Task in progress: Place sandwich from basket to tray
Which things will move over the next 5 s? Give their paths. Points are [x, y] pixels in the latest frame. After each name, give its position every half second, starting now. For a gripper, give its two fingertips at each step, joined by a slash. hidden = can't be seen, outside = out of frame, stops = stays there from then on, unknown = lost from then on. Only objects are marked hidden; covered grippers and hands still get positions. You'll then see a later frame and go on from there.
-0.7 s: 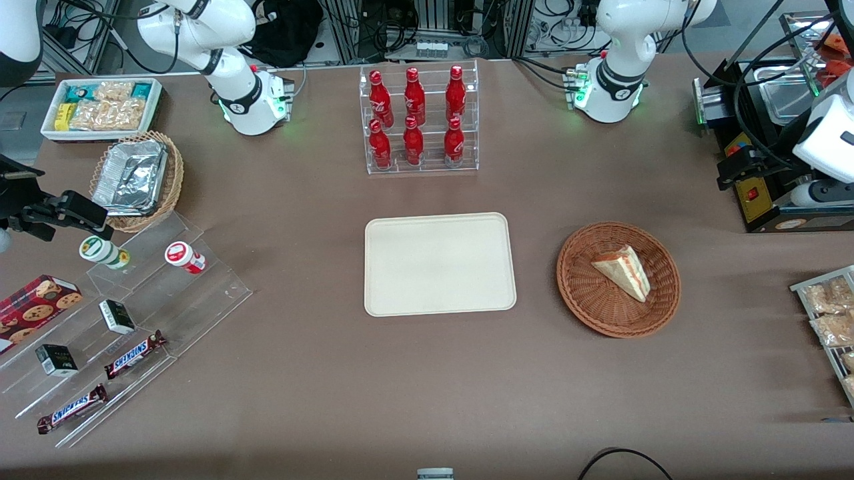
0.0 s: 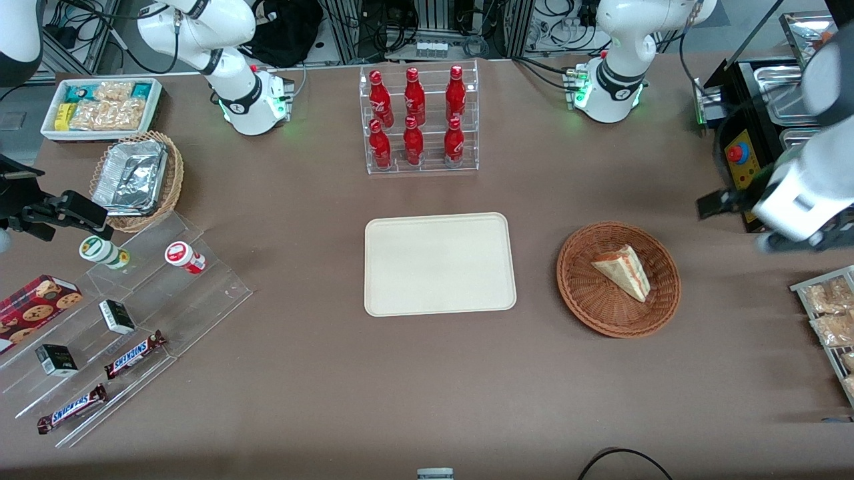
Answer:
triangular sandwich: [623, 272] [623, 272] [623, 272] [623, 272] [624, 274] [621, 269] [580, 260] [496, 261] [447, 268] [440, 270] [439, 269]
gripper: [703, 213]/[755, 208] [644, 259]/[685, 248] [623, 269]/[649, 245] [615, 266]/[638, 241] [612, 268]/[626, 251] [628, 255]/[633, 249] [572, 234]/[578, 231] [475, 226]/[481, 225] [445, 242]/[450, 241] [438, 248]/[443, 248] [427, 252]/[451, 250]

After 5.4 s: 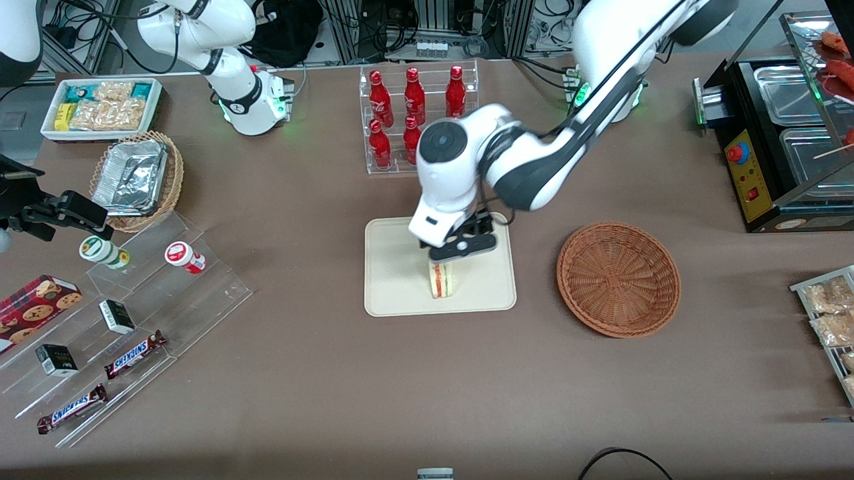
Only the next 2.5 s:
gripper: [437, 250]/[476, 240] [516, 244]/[556, 221] [593, 222]/[637, 198] [634, 205]/[684, 189] [697, 179]/[749, 171] [729, 181]/[784, 176]

